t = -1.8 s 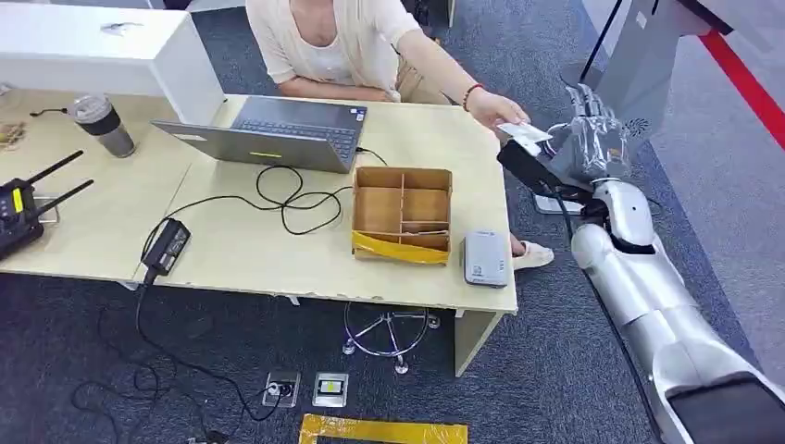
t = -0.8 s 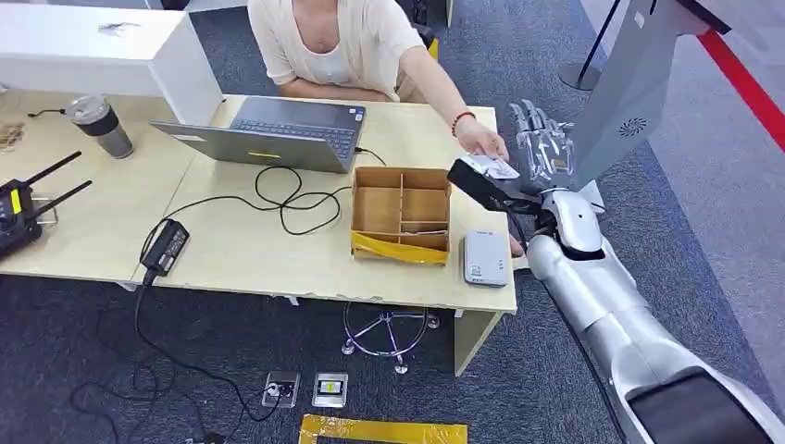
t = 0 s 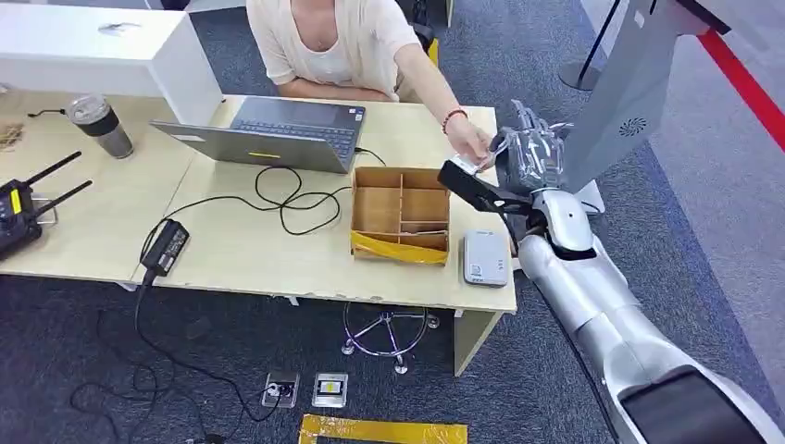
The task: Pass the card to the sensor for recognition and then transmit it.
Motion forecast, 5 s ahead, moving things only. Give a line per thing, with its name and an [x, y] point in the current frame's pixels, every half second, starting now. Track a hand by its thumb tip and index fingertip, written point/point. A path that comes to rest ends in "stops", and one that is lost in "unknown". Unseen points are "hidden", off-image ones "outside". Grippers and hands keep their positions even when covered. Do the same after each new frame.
white printed card: [486, 161] [486, 168] [490, 197] [482, 230] [480, 240] [480, 243] [480, 247] [481, 252] [484, 253] [492, 248] [500, 225]
robot hand: [497, 161]/[493, 147] [495, 166]/[491, 153] [500, 194]/[495, 181] [489, 222]/[483, 210] [487, 233]/[481, 222] [488, 240]/[482, 229] [489, 246]/[483, 236] [492, 254]/[486, 245] [496, 255]/[490, 247] [505, 248]/[500, 239] [512, 223]/[507, 213]
human hand on the right: [482, 156]/[491, 158] [384, 52]/[372, 66] [369, 85]/[363, 92] [366, 93]/[359, 99] [370, 95]/[364, 101] [377, 97]/[371, 102] [383, 99]/[378, 104] [384, 99]/[379, 104] [384, 99]/[379, 104] [384, 99]/[379, 104] [386, 88]/[378, 97]
human hand on the left: [383, 94]/[392, 102] [381, 94]/[391, 102] [369, 90]/[381, 100] stops

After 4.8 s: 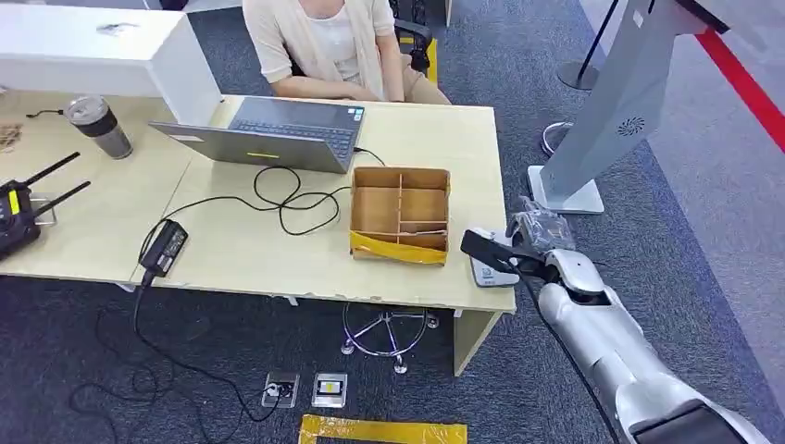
white printed card: [500, 243] [499, 199] [464, 151] [417, 145] [422, 148] [430, 133] [442, 135] stops
robot hand: [514, 242]/[509, 232] [509, 196]/[504, 184] [476, 155]/[470, 145] [433, 153]/[427, 142] [438, 156]/[430, 140] [433, 164]/[436, 119] [446, 158]/[454, 101] [480, 149]/[489, 89] [473, 180]/[479, 113] [443, 217]/[445, 144] [408, 235]/[420, 159]
human hand on the right: [384, 99]/[379, 104] [389, 71]/[375, 87] [454, 125]/[467, 141] [410, 144]/[423, 146] [421, 149]/[433, 151] [429, 123]/[440, 128] [437, 104]/[447, 107] [396, 100]/[394, 104] [385, 99]/[380, 104] stops

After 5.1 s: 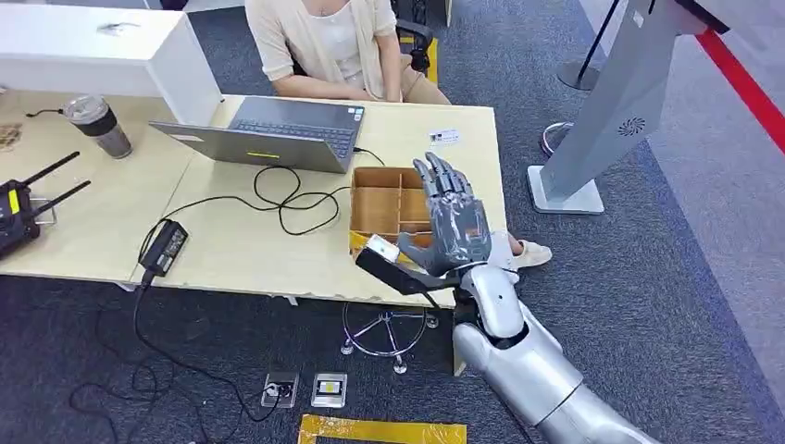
robot hand: [401, 238]/[416, 161] [390, 272]/[397, 201] [393, 263]/[397, 191] [400, 257]/[402, 186] [404, 256]/[404, 188] [404, 256]/[402, 193] [406, 253]/[404, 198] [410, 249]/[408, 202] [415, 245]/[413, 204] [420, 241]/[418, 202] [422, 239]/[421, 203]

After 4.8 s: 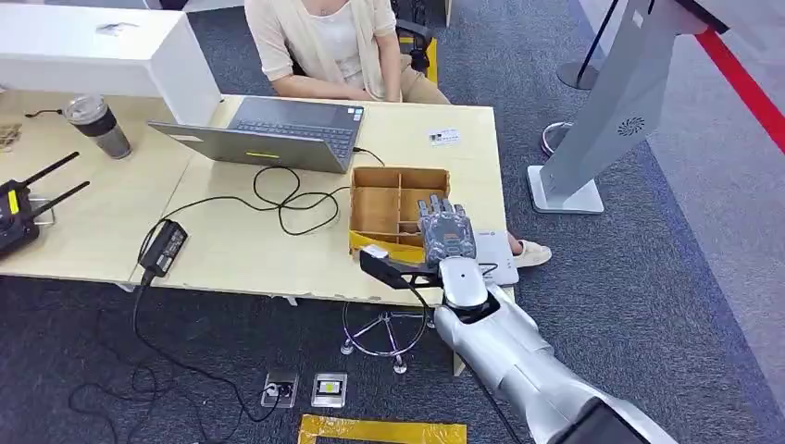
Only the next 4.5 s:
thin pale card: [424, 233] [424, 233] [424, 234] [424, 235] [423, 235] [408, 206] [393, 176] [382, 149] [390, 135] [398, 120]
robot hand: [422, 239]/[421, 202] [422, 238]/[421, 204] [424, 239]/[423, 210] [426, 240]/[425, 217] [428, 242]/[427, 223] [413, 213]/[413, 192] [397, 185]/[399, 161] [386, 163]/[389, 135] [390, 171]/[393, 128] [393, 178]/[398, 121]
human hand on the right: [385, 99]/[380, 104] [385, 99]/[380, 104] [385, 99]/[380, 104] [385, 99]/[380, 104] [385, 99]/[380, 104] [382, 108]/[384, 113] [379, 117]/[388, 122] [378, 122]/[391, 127] [385, 114]/[391, 121] [391, 106]/[390, 114]
human hand on the left: [364, 92]/[375, 101] [364, 92]/[375, 101] [364, 92]/[375, 101] [364, 92]/[375, 101] [364, 92]/[375, 101] [368, 93]/[379, 101] [372, 94]/[383, 101] [376, 94]/[387, 102] stops

